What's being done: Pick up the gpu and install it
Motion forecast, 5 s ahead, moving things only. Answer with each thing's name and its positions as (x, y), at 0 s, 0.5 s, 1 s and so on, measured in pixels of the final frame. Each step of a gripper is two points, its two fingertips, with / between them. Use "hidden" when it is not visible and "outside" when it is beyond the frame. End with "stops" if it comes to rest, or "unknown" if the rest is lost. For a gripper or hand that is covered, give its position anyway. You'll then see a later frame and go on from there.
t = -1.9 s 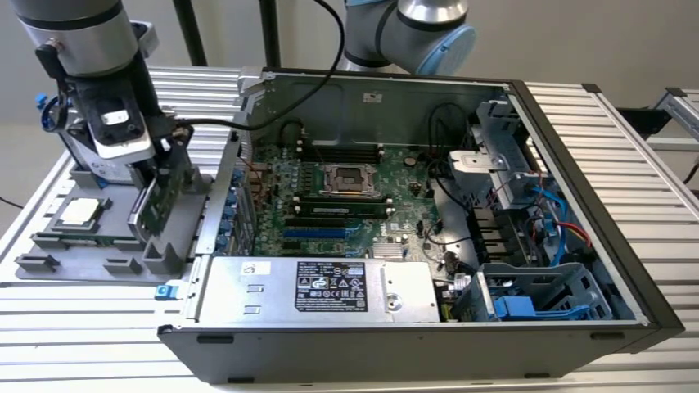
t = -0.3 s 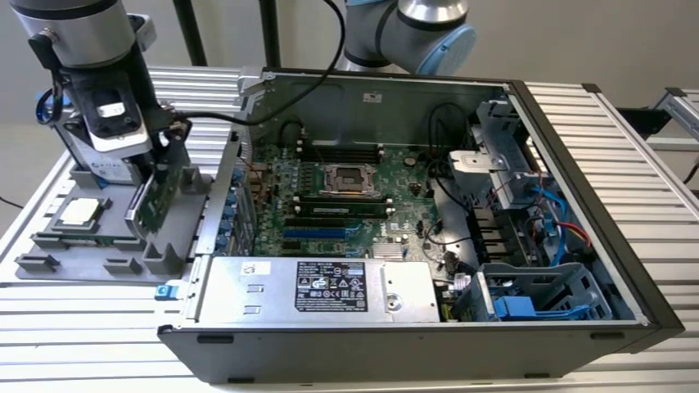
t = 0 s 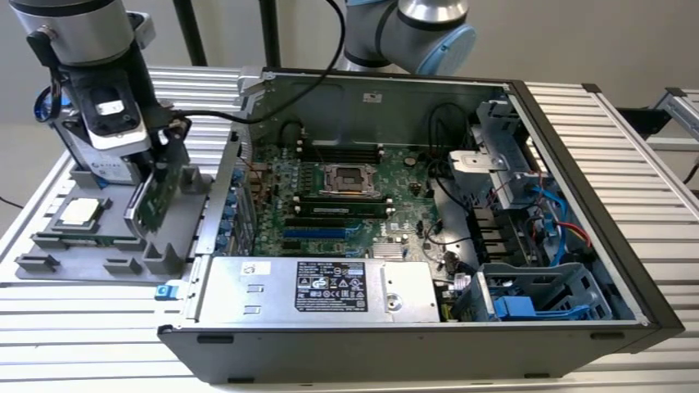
green graphics card: (155, 190) (154, 186) (152, 183) (150, 179) (147, 174) (145, 170) (143, 166) (141, 161) (139, 156) (137, 152) (135, 147)
gripper: (151, 178)/(151, 178) (150, 175)/(150, 175) (148, 171)/(148, 171) (146, 167)/(146, 167) (144, 162)/(144, 162) (142, 158)/(142, 158) (140, 154)/(140, 154) (138, 150)/(138, 150) (136, 145)/(136, 145) (134, 141)/(134, 141) (132, 136)/(132, 136)

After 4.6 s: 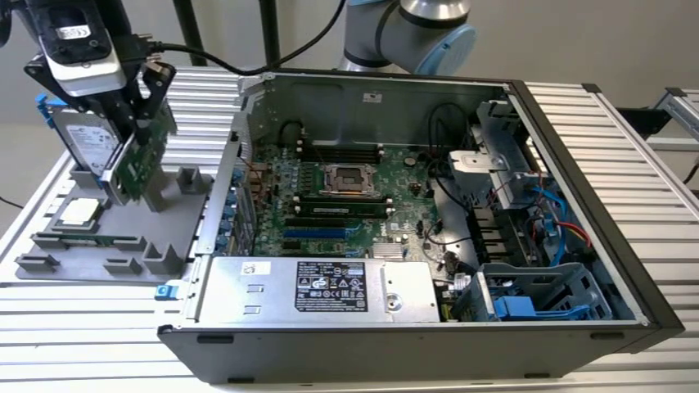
green graphics card: (137, 151) (134, 146) (132, 141) (131, 137) (129, 134) (128, 131) (127, 127) (126, 124) (126, 120) (125, 116) (123, 112)
gripper: (133, 140)/(133, 140) (131, 135)/(131, 135) (129, 130)/(129, 130) (127, 125)/(127, 125) (124, 120)/(124, 120) (123, 117)/(123, 117) (124, 114)/(124, 114) (126, 111)/(126, 111) (125, 107)/(125, 107) (122, 102)/(122, 102) (120, 96)/(120, 96)

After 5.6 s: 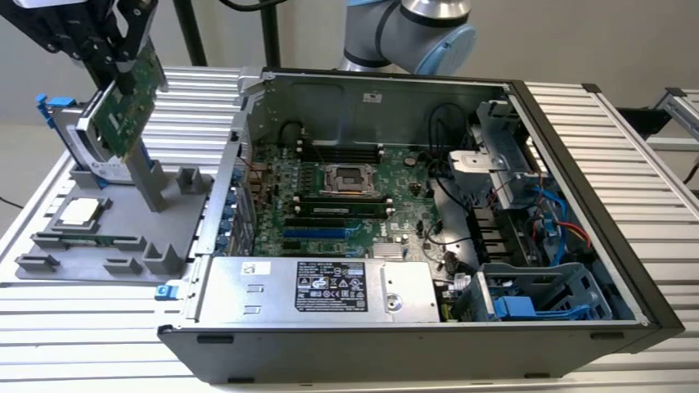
green graphics card: (121, 105) (119, 103) (118, 102) (120, 102) (122, 102) (125, 102) (128, 102) (131, 102) (134, 102) stops
gripper: (116, 88)/(116, 88) (115, 85)/(115, 85) (115, 85)/(115, 85) (117, 85)/(117, 85) (120, 85)/(120, 85) (123, 85)/(123, 85) (126, 85)/(126, 85) (129, 85)/(129, 85) (131, 85)/(131, 85) (134, 85)/(134, 85) (137, 85)/(137, 85)

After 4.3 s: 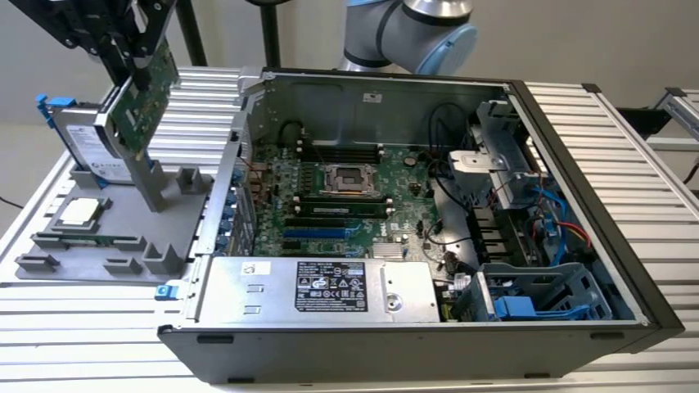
green graphics card: (135, 102) (138, 102) (141, 102) (143, 102) (145, 102) (149, 102) (152, 102) (156, 102) (159, 102) stops
gripper: (133, 85)/(133, 85) (136, 85)/(136, 85) (138, 85)/(138, 85) (141, 85)/(141, 85) (144, 85)/(144, 85) (147, 85)/(147, 85) (151, 85)/(151, 85) (154, 85)/(154, 85) (158, 85)/(158, 85) stops

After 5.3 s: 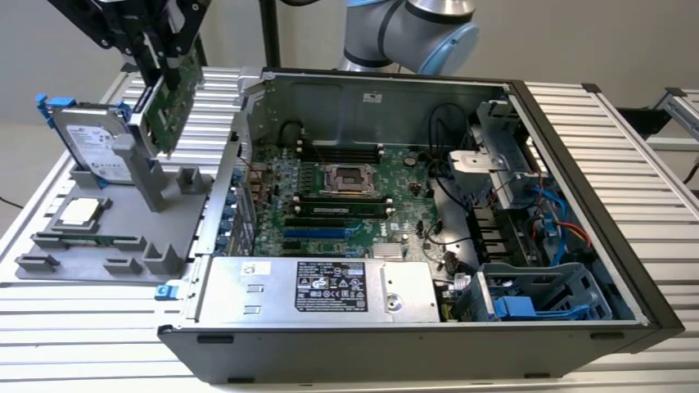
green graphics card: (165, 102) (169, 102) (172, 102) (176, 102) (179, 102) (183, 102) (186, 102) (190, 102) (193, 102) (196, 102) (199, 102)
gripper: (163, 85)/(163, 85) (167, 85)/(167, 85) (171, 85)/(171, 85) (175, 85)/(175, 85) (178, 85)/(178, 85) (182, 85)/(182, 85) (185, 85)/(185, 85) (189, 85)/(189, 85) (192, 85)/(192, 85) (195, 85)/(195, 85) (199, 85)/(199, 85)

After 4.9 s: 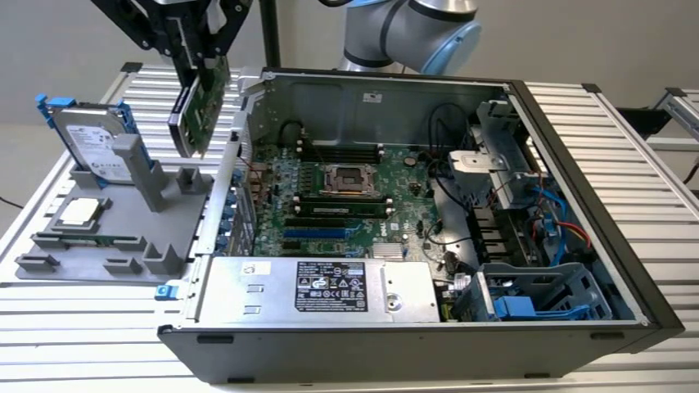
green graphics card: (199, 102) (202, 102) (206, 102) (210, 102) (214, 102) (217, 102) (222, 102) (225, 102) (228, 102) (232, 102) (235, 102)
gripper: (198, 85)/(198, 85) (202, 85)/(202, 85) (206, 85)/(206, 85) (210, 85)/(210, 85) (213, 85)/(213, 85) (217, 85)/(217, 85) (221, 85)/(221, 85) (225, 85)/(225, 85) (229, 85)/(229, 85) (232, 85)/(232, 85) (236, 85)/(236, 85)

